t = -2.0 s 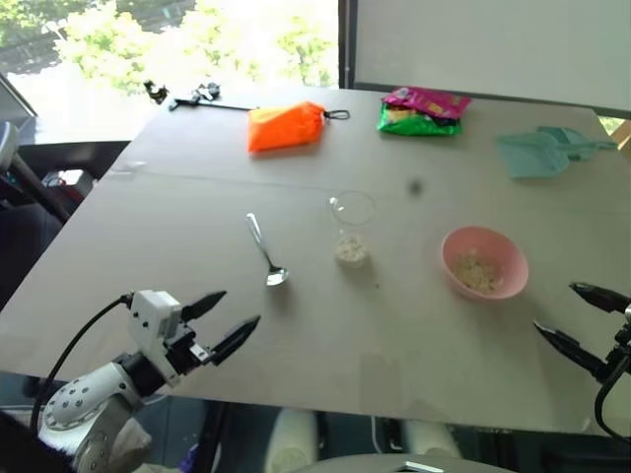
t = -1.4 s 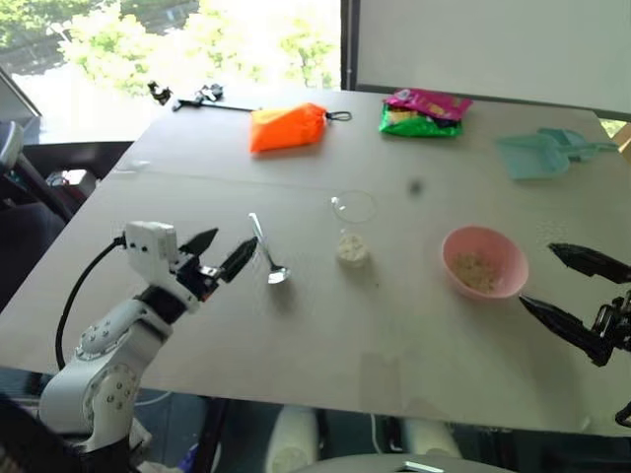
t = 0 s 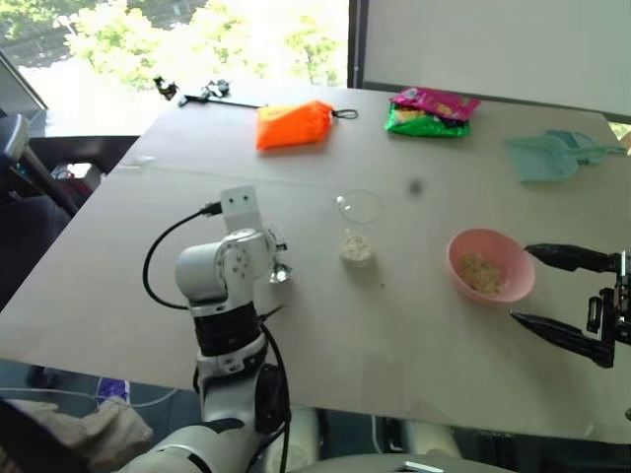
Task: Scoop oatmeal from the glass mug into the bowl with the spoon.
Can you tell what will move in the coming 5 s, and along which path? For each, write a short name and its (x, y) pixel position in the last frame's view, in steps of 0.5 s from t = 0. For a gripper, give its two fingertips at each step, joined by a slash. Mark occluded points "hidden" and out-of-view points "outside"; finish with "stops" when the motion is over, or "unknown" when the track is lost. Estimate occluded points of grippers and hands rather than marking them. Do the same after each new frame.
metal spoon: (267, 253) (265, 159) (312, 81) (354, 87) (354, 90) (419, 75) (491, 90) (513, 85) (507, 99) (447, 111) (410, 149)
glass mug with oatmeal: (352, 228) (352, 228) (352, 228) (352, 228) (352, 228) (352, 228) (352, 228) (352, 228) (354, 217) (360, 182) (377, 177)
left gripper: (261, 239)/(271, 238) (262, 145)/(271, 146) (314, 62)/(322, 67) (356, 75)/(363, 84) (356, 80)/(363, 89) (258, 87)/(292, 103) (299, 189)/(323, 205) (326, 188)/(344, 208) (335, 187)/(344, 195) (333, 153)/(341, 160) (351, 145)/(357, 153)
right gripper: (524, 247)/(510, 313) (524, 170)/(493, 219) (475, 71)/(437, 85) (373, 48)/(360, 54) (380, 46)/(369, 51) (473, 26)/(462, 33) (547, 50)/(536, 56) (572, 45)/(562, 50) (560, 60)/(549, 66) (489, 68)/(478, 73) (430, 116)/(420, 121)

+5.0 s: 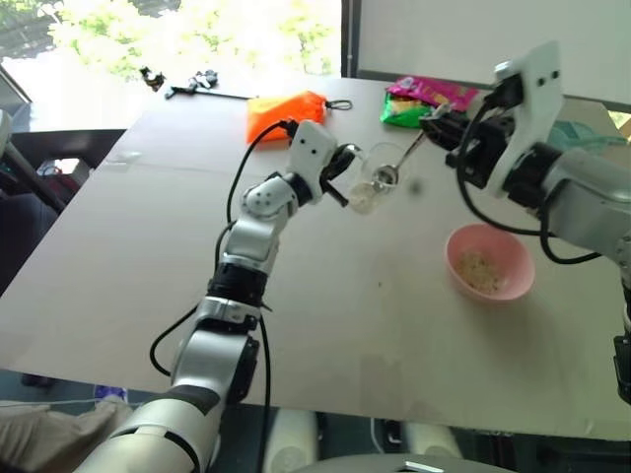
metal spoon: (410, 149) (382, 179) (388, 165) (397, 154) (400, 150) (419, 139) (452, 145) (493, 158) (534, 162) (562, 180) (575, 201)
glass mug with oatmeal: (377, 177) (382, 179) (383, 179) (382, 179) (377, 180) (378, 183) (386, 186) (418, 191) (437, 196) stops
left gripper: (351, 145)/(357, 153) (358, 147)/(363, 155) (359, 146)/(364, 154) (357, 146)/(362, 154) (352, 148)/(358, 156) (353, 153)/(358, 161) (366, 156)/(371, 163) (398, 157)/(403, 163) (418, 160)/(424, 166) (430, 163)/(436, 168) (426, 161)/(432, 166)
right gripper: (430, 116)/(420, 121) (393, 149)/(384, 155) (405, 129)/(396, 134) (419, 116)/(410, 121) (426, 110)/(417, 115) (458, 96)/(449, 102) (497, 106)/(487, 112) (544, 123)/(535, 129) (593, 130)/(584, 136) (620, 144)/(611, 150) outside

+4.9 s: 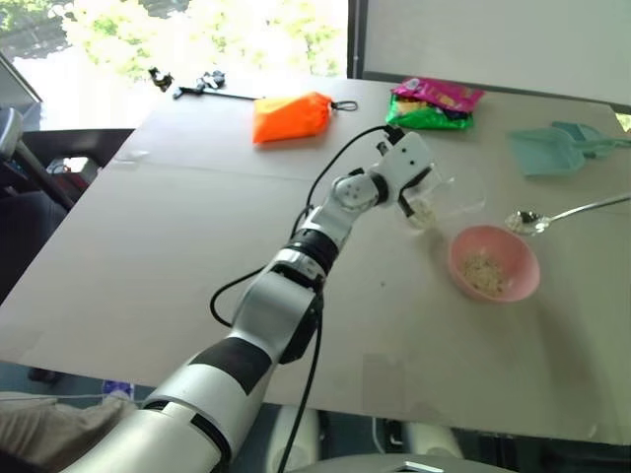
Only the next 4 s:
metal spoon: (580, 209) (554, 170) (529, 130) (457, 127) (363, 155) (305, 178) (304, 181) stops
glass mug with oatmeal: (445, 199) (432, 190) (418, 181) (390, 176) (336, 178) (303, 188) (300, 189) stops
left gripper: (429, 163)/(435, 168) (414, 154)/(420, 159) (398, 145)/(404, 150) (367, 145)/(373, 151) (308, 160)/(316, 165) (270, 176)/(281, 180) (257, 183)/(278, 188) (243, 189)/(276, 196) (236, 208)/(273, 217)
right gripper: outside outside (570, 66)/(560, 71) (536, 89)/(520, 101) (521, 143)/(490, 171) (514, 223)/(481, 266) (532, 238)/(498, 283) (551, 254)/(516, 300) (568, 266)/(530, 307)

